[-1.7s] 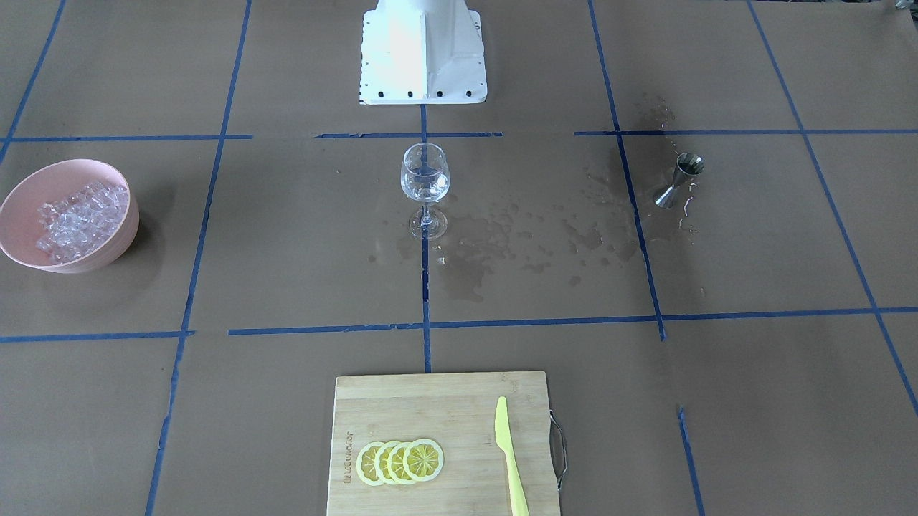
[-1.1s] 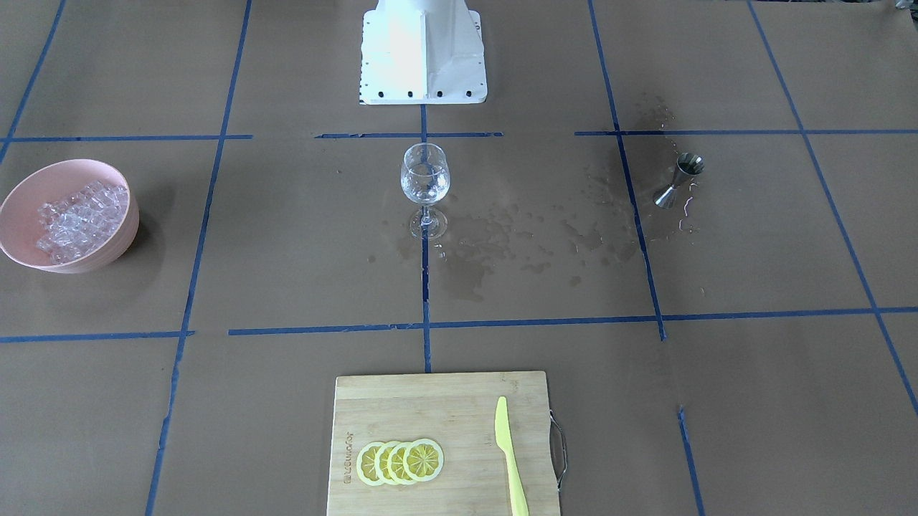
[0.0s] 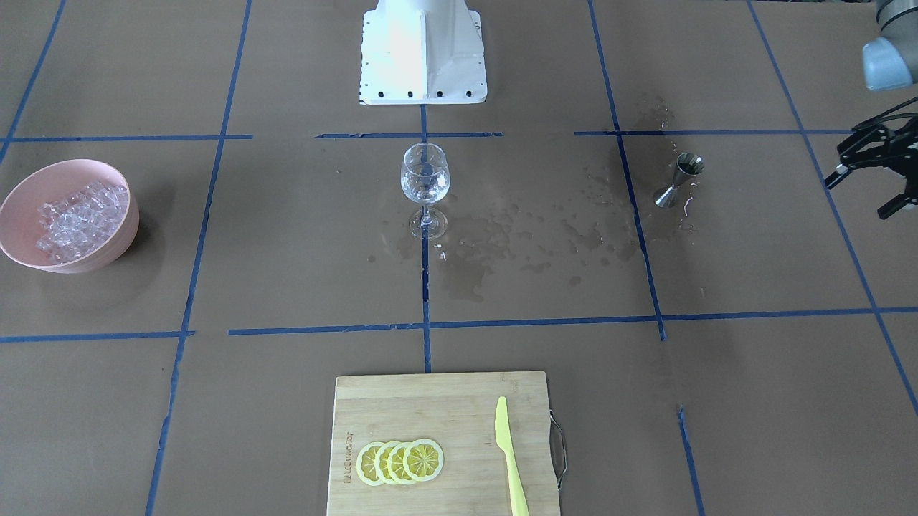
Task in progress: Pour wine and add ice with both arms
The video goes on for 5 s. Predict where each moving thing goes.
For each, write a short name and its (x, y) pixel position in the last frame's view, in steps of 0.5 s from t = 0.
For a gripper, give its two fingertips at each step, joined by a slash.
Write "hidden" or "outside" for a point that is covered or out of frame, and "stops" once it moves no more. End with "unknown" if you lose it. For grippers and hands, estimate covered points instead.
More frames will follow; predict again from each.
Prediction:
robot's left gripper: (884, 214)/(833, 186) (755, 211)/(711, 187) (771, 162)/(727, 131) (756, 159)/(710, 132) (723, 163)/(677, 141) (702, 177)/(657, 159) (700, 184)/(655, 170) (705, 185)/(658, 173) (701, 187)/(655, 175) (694, 189)/(650, 176) (689, 191)/(652, 179)

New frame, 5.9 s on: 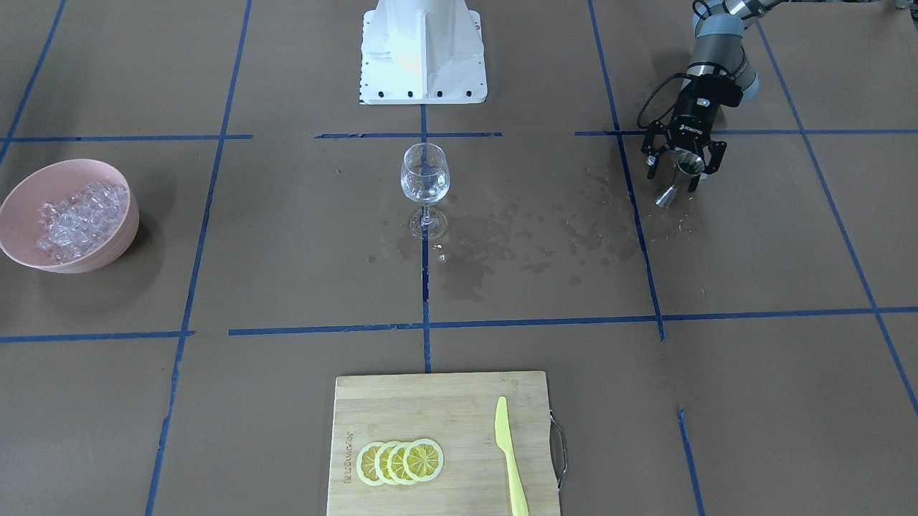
steel jigger: (680, 179) (680, 179) (680, 179) (680, 179) (680, 179) (679, 175) (672, 171) (606, 162) (540, 153) (504, 150) (477, 149)
robot's left gripper: (689, 192)/(651, 179) (693, 193)/(653, 181) (695, 194)/(654, 181) (687, 196)/(660, 188) (686, 198)/(660, 190) (675, 198)/(665, 194) (673, 192)/(662, 188) (624, 180)/(612, 177) (542, 176)/(529, 174) (505, 175)/(493, 173) (481, 172)/(471, 172)

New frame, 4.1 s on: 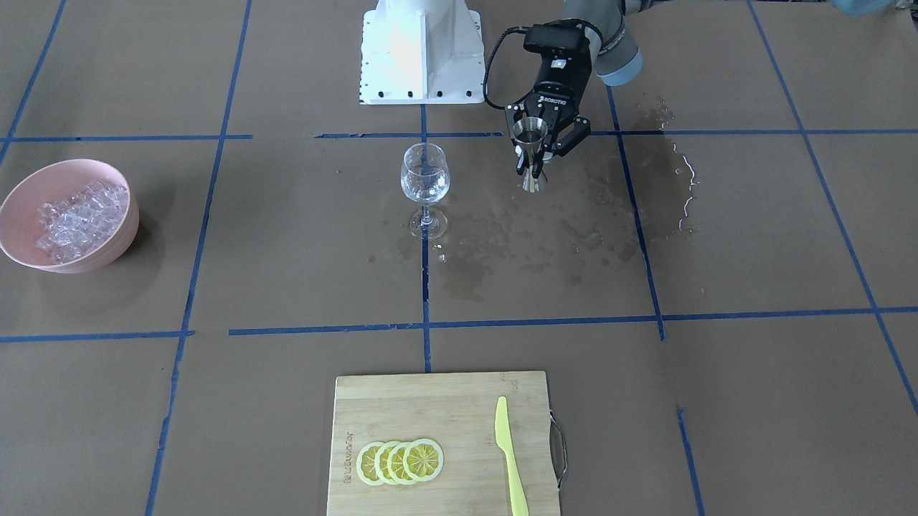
steel jigger: (531, 152) (499, 150) (477, 149) (473, 148) (469, 148) (470, 150) (470, 151) (465, 148) (585, 147) (676, 149) (689, 158)
robot's left gripper: (533, 177)/(520, 174) (500, 173)/(489, 172) (480, 172)/(471, 172) (470, 172)/(464, 174) (468, 166)/(467, 168) (470, 169)/(471, 171) (471, 172)/(473, 174) (471, 165)/(472, 168) (567, 171)/(559, 175) (714, 166)/(701, 168) (768, 172)/(753, 173)

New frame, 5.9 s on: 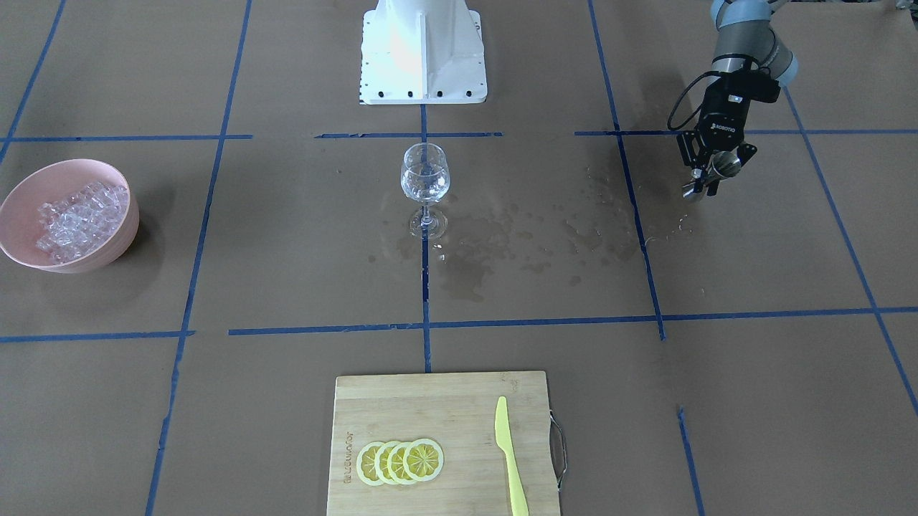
steel jigger: (713, 173) (708, 176) (704, 180) (699, 182) (694, 185) stops
robot's left gripper: (710, 195)/(699, 193) (696, 201)/(685, 199) (696, 203)/(685, 200) (696, 205)/(685, 203) (688, 207)/(677, 205) (687, 208)/(675, 205) (691, 208)/(671, 203) (696, 203)/(655, 190) (702, 186)/(660, 167) (727, 176)/(689, 152) (810, 193)/(763, 170)

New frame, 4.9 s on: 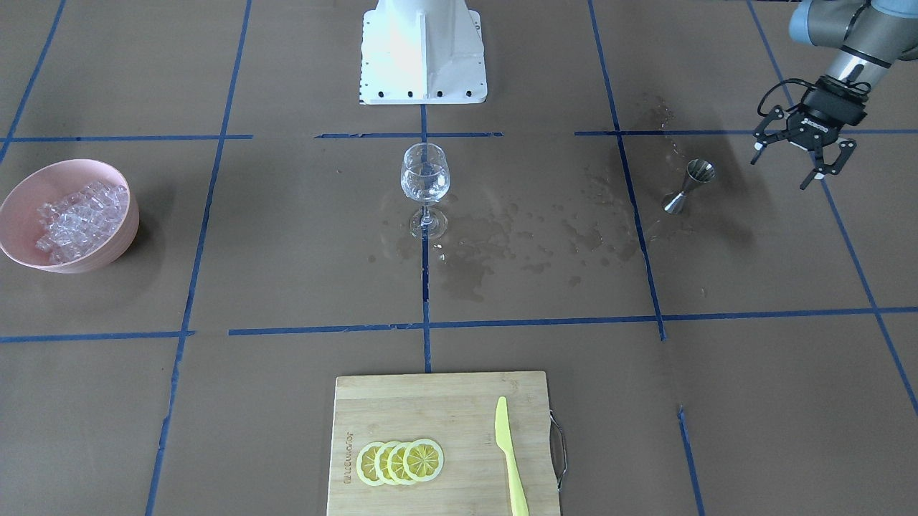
clear ice cube: (77, 219) (77, 219) (77, 219) (77, 219) (77, 219) (77, 219) (85, 218) (158, 200) (232, 182) (298, 167) (357, 153)
robot's left gripper: (798, 188)/(753, 165) (858, 219)/(807, 197) (891, 231)/(841, 212) outside/(864, 222) stops
robot's right gripper: outside (29, 211)/outside (81, 213)/(30, 222) (102, 213)/(53, 218) (94, 210)/(52, 213) (97, 215)/(62, 217) (90, 218)/(76, 219) (96, 203)/(82, 205) (193, 186)/(181, 189) (385, 150)/(372, 152) (444, 136)/(430, 137)

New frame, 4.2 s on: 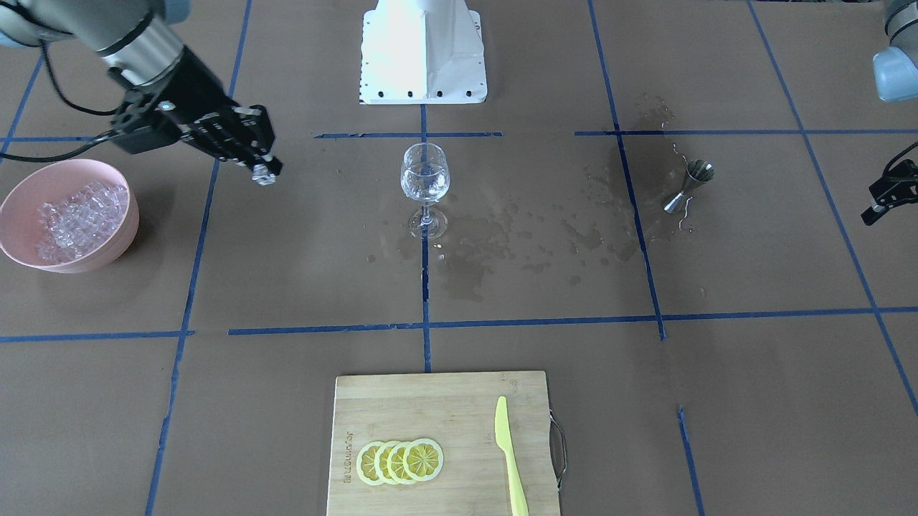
clear ice cube: (264, 175) (323, 161) (382, 147) (430, 140) (428, 157) (427, 175) stops
robot's left gripper: outside/(867, 222) outside/(867, 224) outside/(867, 224) outside/(867, 224) outside/(867, 224) outside/(867, 224) outside/(867, 225) outside/(867, 224) outside/(865, 220) outside/(865, 207) outside/(867, 177)
robot's right gripper: (276, 173)/(263, 175) (427, 139)/(413, 141) (446, 136)/(432, 137) (444, 137)/(430, 139) (452, 137)/(417, 139) (403, 158)/(368, 157) (283, 181)/(246, 179) (113, 200)/(53, 200) outside outside outside

